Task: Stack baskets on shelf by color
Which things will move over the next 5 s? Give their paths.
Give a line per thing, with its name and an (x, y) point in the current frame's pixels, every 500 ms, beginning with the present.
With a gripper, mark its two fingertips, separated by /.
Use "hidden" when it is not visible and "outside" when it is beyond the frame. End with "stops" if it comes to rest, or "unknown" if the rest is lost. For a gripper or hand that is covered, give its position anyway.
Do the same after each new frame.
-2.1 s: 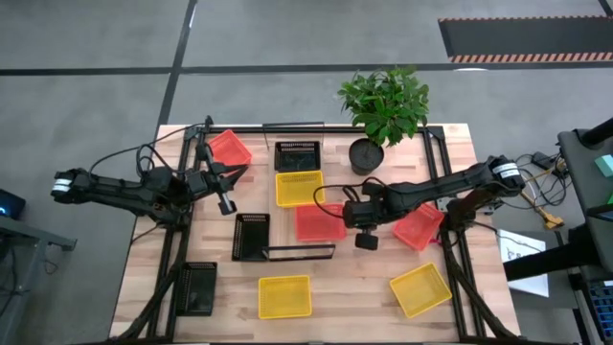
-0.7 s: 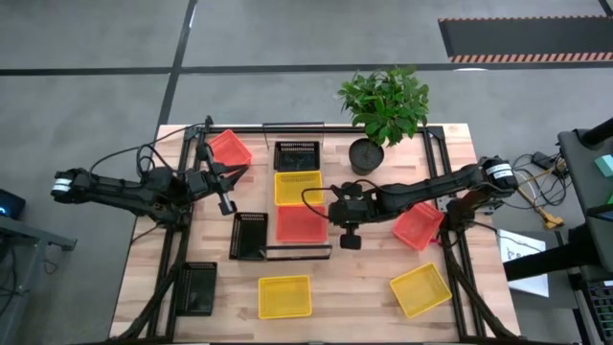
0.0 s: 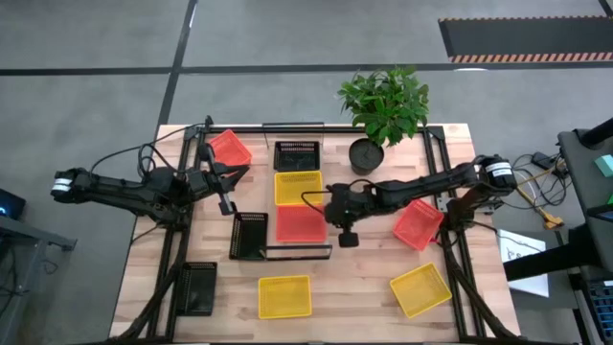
robot's left gripper: (249, 166)/(249, 166) (248, 165)/(248, 165) (260, 176)/(261, 177) (254, 185)/(254, 185) (255, 185)/(256, 186) (256, 187)/(257, 187) (262, 193)/(262, 193) (268, 193)/(269, 193) (270, 193)/(270, 193) (254, 177)/(254, 177) (230, 167)/(230, 167)
robot's right gripper: (326, 220)/(326, 220) (325, 216)/(325, 216) (334, 213)/(334, 213) (332, 195)/(332, 195) (326, 192)/(326, 192) (319, 193)/(319, 193) (322, 193)/(322, 193) (323, 193)/(323, 193) (323, 193)/(323, 193) (329, 198)/(329, 198) (335, 226)/(335, 226)

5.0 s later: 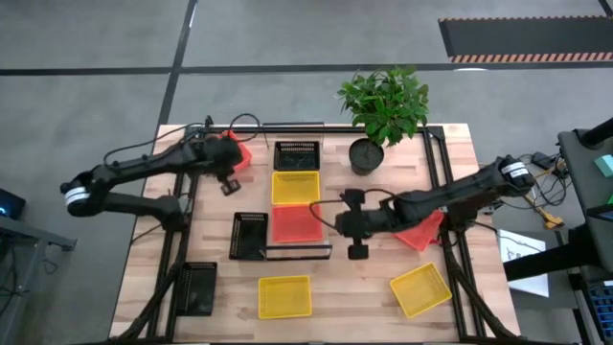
red basket: (228, 152) (228, 152) (230, 152) (225, 155) (227, 173) (257, 201) (286, 217) (296, 217) (298, 219) (300, 223) (297, 224)
robot's left gripper: (230, 167)/(230, 167) (219, 162)/(217, 169) (222, 163)/(219, 170) (221, 167)/(221, 168) (215, 176)/(215, 176) (259, 217)/(259, 217) (280, 229)/(280, 229) (289, 226)/(289, 226) (291, 225)/(291, 227) (292, 225)/(292, 227) (291, 229)/(291, 232)
robot's right gripper: (335, 226)/(335, 226) (336, 234)/(336, 234) (337, 238)/(337, 238) (338, 242)/(338, 242) stops

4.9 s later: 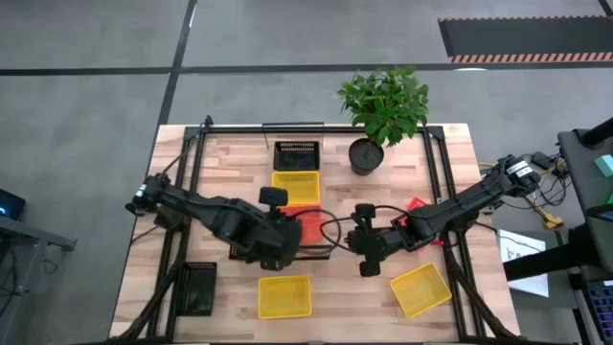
robot's left gripper: (290, 225)/(290, 228) (288, 243)/(288, 246) (264, 225)/(264, 228) (253, 217)/(253, 220) (256, 220)/(256, 223) stops
robot's right gripper: (345, 242)/(345, 242) (336, 245)/(336, 242) (315, 235)/(316, 224) (297, 224)/(299, 214) (291, 227)/(293, 217) (293, 232)/(295, 223) (293, 230)/(295, 225) (293, 230)/(295, 222) (292, 235)/(295, 228) (293, 233)/(294, 230) (292, 234)/(292, 234)

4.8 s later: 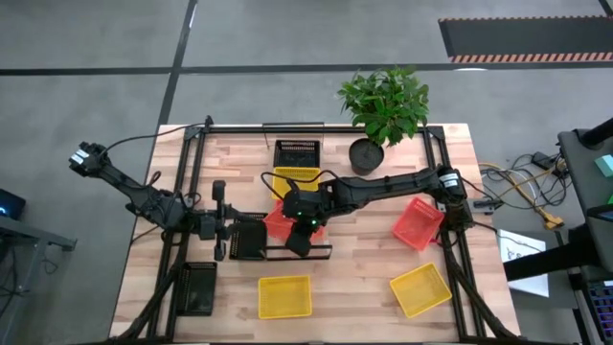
red basket: (292, 221) (292, 219) (291, 217) (294, 215) (296, 216) (298, 218) (303, 220) (305, 220) (304, 220) (305, 223) (305, 226)
robot's right gripper: (292, 234)/(292, 234) (295, 230)/(295, 230) (299, 230)/(299, 230) (301, 230)/(301, 230) (301, 230)/(301, 230) (301, 234)/(301, 234) (305, 235)/(305, 230) (303, 231)/(303, 227) (303, 216)/(303, 216) (305, 230)/(305, 230) (303, 224)/(303, 224)

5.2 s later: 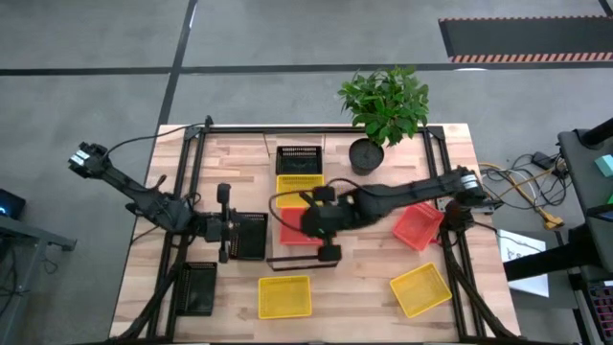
robot's left gripper: (261, 223)/(261, 224) (273, 224)/(273, 224) (286, 223)/(286, 223) (289, 229)/(289, 229) (285, 238)/(285, 238) (284, 243)/(284, 243) (289, 242)/(289, 242) (282, 225)/(282, 225) (275, 215)/(275, 215) (281, 210)/(281, 210) (282, 209)/(282, 209)
robot's right gripper: (311, 227)/(311, 227) (348, 253)/(348, 253) (362, 258)/(362, 258) (364, 258)/(364, 258) (364, 258)/(364, 258) (364, 258)/(364, 258) (363, 254)/(363, 254) (338, 221)/(338, 221) (324, 217)/(324, 217) (321, 208)/(321, 208) (320, 203)/(320, 203)

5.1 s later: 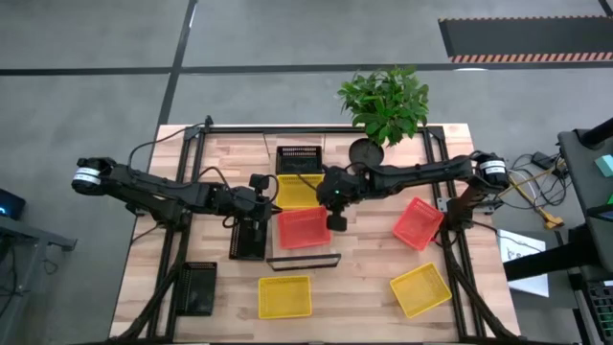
robot's left gripper: (282, 209)/(282, 209) (281, 214)/(281, 214) (281, 220)/(281, 220) (281, 209)/(281, 209) (282, 211)/(282, 211) (276, 201)/(276, 201) (269, 221)/(269, 221) (251, 254)/(251, 254) (241, 255)/(241, 255) (225, 245)/(225, 245) (237, 244)/(237, 244)
robot's right gripper: (320, 203)/(320, 203) (321, 208)/(321, 208) (320, 207)/(320, 207) (319, 207)/(319, 207) (319, 210)/(319, 210) (322, 210)/(322, 210) (331, 219)/(331, 219) (337, 233)/(337, 233) stops

